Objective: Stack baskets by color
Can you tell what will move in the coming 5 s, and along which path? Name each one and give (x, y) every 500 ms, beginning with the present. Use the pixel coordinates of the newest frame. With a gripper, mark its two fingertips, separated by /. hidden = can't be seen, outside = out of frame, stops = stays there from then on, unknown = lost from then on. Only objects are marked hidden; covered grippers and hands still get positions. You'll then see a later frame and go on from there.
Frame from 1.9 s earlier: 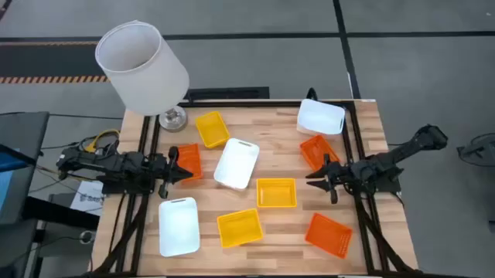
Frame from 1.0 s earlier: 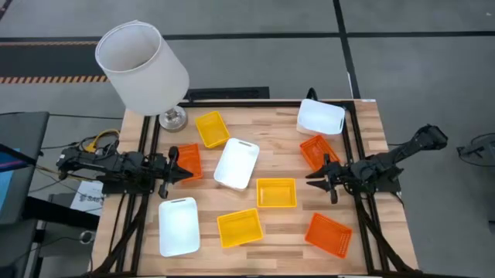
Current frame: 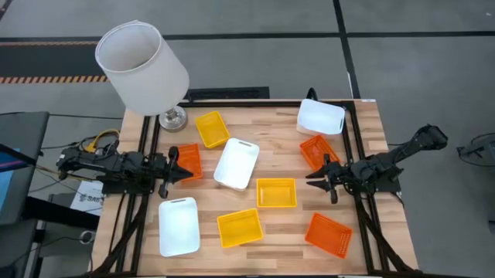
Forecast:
white basket: (179, 226) (179, 226) (179, 226) (179, 226) (179, 226) (179, 226) (179, 226) (182, 224) (186, 220) (191, 217) (207, 193)
robot's left gripper: (194, 175)/(194, 175) (194, 174)/(194, 174) (191, 162)/(190, 162) (188, 144)/(185, 146) (179, 179)/(184, 181) (158, 202)/(169, 205) (153, 213)/(165, 213) (160, 218)/(171, 220) (167, 230)/(170, 230) (174, 226)/(175, 226) (194, 191)/(194, 191)

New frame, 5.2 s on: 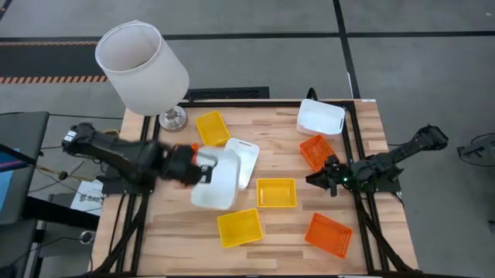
white basket: (216, 178) (223, 148) (232, 154) (235, 157) stops
robot's left gripper: (202, 174)/(202, 174) (211, 143)/(211, 143) (220, 149)/(220, 149) (221, 154)/(221, 154) (222, 152)/(222, 152) (222, 152)/(222, 152) (222, 151)/(222, 151) (221, 148)/(225, 150) (221, 141)/(225, 143) (247, 117)/(255, 122) (271, 121)/(277, 126)
robot's right gripper: (306, 180)/(306, 177) (306, 180)/(306, 177) (306, 180)/(306, 177) (306, 180)/(306, 177) (306, 180)/(306, 177) (306, 180)/(306, 177) (306, 180)/(306, 177) (306, 180)/(306, 177) (306, 180)/(306, 177) (306, 180)/(306, 178) (309, 160)/(308, 158)

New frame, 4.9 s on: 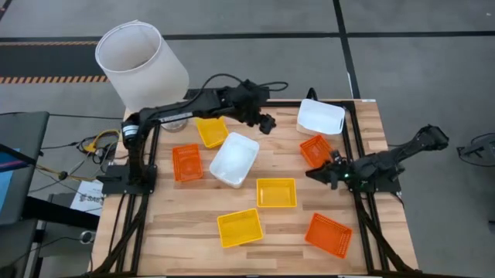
white basket: (320, 117) (320, 117) (320, 117) (320, 117) (320, 117) (307, 117) (293, 120) (287, 124) (282, 125) stops
robot's left gripper: (268, 121)/(275, 125) (259, 109)/(265, 115) (228, 96)/(235, 103) (220, 91)/(228, 99) (219, 90)/(227, 99) (216, 86)/(223, 96) (216, 86)/(223, 95) (223, 91)/(228, 100) (233, 100)/(238, 106) (240, 99)/(247, 104) (257, 107)/(263, 113)
robot's right gripper: (307, 172)/(306, 171) (315, 116)/(317, 116) (332, 116)/(334, 116) (339, 117)/(348, 118) (337, 127)/(344, 127) (333, 127)/(334, 127) (309, 110)/(309, 110) (304, 109)/(304, 109) (293, 108)/(294, 107) (286, 102)/(294, 95) (298, 93)/(306, 87)

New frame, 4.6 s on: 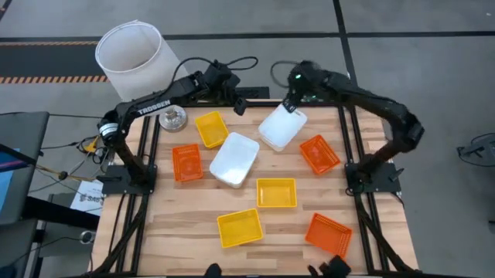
white basket: (282, 127) (282, 127) (282, 127) (282, 128) (281, 133) (276, 120) (245, 128) (233, 144) (235, 151) (234, 153) (233, 156)
robot's left gripper: (243, 98)/(249, 103) (261, 110)/(267, 115) (267, 115)/(272, 121) (269, 119)/(270, 121) (270, 124)/(270, 124) (262, 109)/(262, 109) (219, 113)/(219, 113) (219, 136)/(219, 136) (215, 148)/(215, 148) (217, 146)/(217, 146) (213, 149)/(217, 151)
robot's right gripper: (287, 95)/(296, 88) (297, 96)/(306, 90) (288, 113)/(296, 106) (286, 120)/(293, 111) (286, 119)/(293, 111) (291, 113)/(298, 105) (305, 103)/(311, 95) stops

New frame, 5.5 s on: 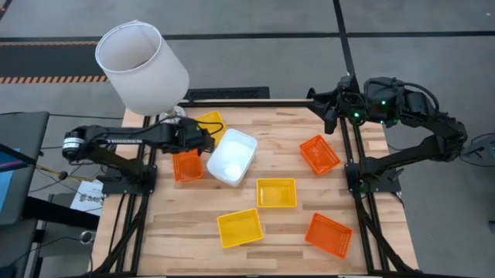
yellow basket: (212, 129) (212, 129) (212, 129) (217, 127) (229, 120) (252, 100) (268, 163) (278, 189) (273, 192) (268, 193) (268, 194)
robot's left gripper: (194, 138)/(203, 139) (191, 132)/(200, 132) (199, 137)/(207, 136) (208, 135)/(209, 135) (219, 126)/(219, 126) (241, 100)/(241, 100) (255, 156)/(255, 156) (270, 179)/(270, 179) (265, 181)/(265, 181) (262, 181)/(262, 182) (262, 174)/(263, 182)
robot's right gripper: (306, 105)/(312, 97) (306, 105)/(312, 97) (306, 106)/(312, 98) (306, 109)/(312, 101) (306, 109)/(312, 101) (307, 111)/(313, 102) (319, 106)/(324, 98) stops

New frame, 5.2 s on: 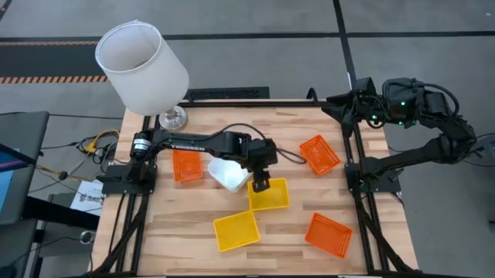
white basket: (235, 164) (235, 164) (233, 162) (227, 155) stops
white basket: (235, 165) (235, 165) (233, 164) (227, 157) stops
white basket: (235, 163) (235, 163) (233, 161) (227, 154) stops
yellow basket: (268, 194) (268, 194) (268, 194) (268, 194) (269, 194) (269, 193) (269, 172) (268, 166) (268, 161) stops
yellow basket: (268, 195) (268, 195) (268, 195) (268, 195) (269, 195) (269, 194) (269, 173) (268, 167) (268, 161) stops
robot's left gripper: (268, 169)/(269, 177) (275, 203)/(275, 203) (265, 175)/(265, 175) (256, 143)/(256, 143) (278, 182)/(278, 182) (277, 217)/(277, 217) (282, 191)/(282, 191) (287, 178)/(287, 178) (230, 188)/(231, 191) (228, 214)/(230, 222) (229, 220)/(230, 222)

